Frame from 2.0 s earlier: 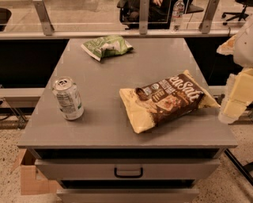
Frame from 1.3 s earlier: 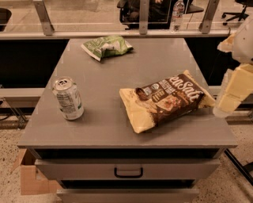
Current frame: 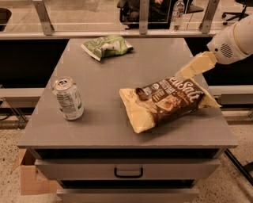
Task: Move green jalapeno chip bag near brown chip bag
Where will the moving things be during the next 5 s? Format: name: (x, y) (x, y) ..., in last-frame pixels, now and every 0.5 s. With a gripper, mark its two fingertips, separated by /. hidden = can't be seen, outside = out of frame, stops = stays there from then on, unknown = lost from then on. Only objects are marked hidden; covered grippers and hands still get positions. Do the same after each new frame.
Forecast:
robot gripper: (178, 79)/(177, 75) (168, 72)/(168, 69) (155, 64)/(156, 61) (151, 60)/(152, 57) (147, 57)/(149, 54) (134, 54)/(136, 51) (123, 55)/(125, 50) (119, 54)/(122, 49) (117, 51)/(119, 47) (117, 51)/(119, 46) (117, 53)/(119, 46)

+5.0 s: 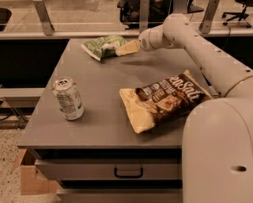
green jalapeno chip bag: (107, 47) (107, 47) (106, 45) (108, 42) (112, 39) (122, 38) (131, 42) (139, 45) (144, 46) (149, 51) (154, 61)
robot gripper: (117, 53)/(119, 46) (115, 53)/(117, 45) (113, 51)/(115, 46) (116, 48)/(117, 45) (121, 43)/(122, 40) (130, 42)/(131, 39) (139, 46)/(140, 43) (148, 48)/(149, 45) (154, 49)/(154, 46) (158, 52)/(158, 49) (159, 55)/(159, 50)

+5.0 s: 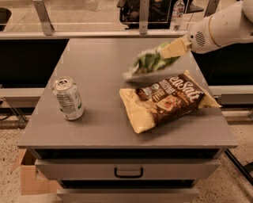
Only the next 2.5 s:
green jalapeno chip bag: (154, 61) (157, 74) stops
robot gripper: (159, 55)/(159, 50) (155, 57)/(157, 54) (158, 53)/(160, 50) (163, 46)/(166, 43) (170, 37)/(172, 34) (175, 21)/(177, 18)

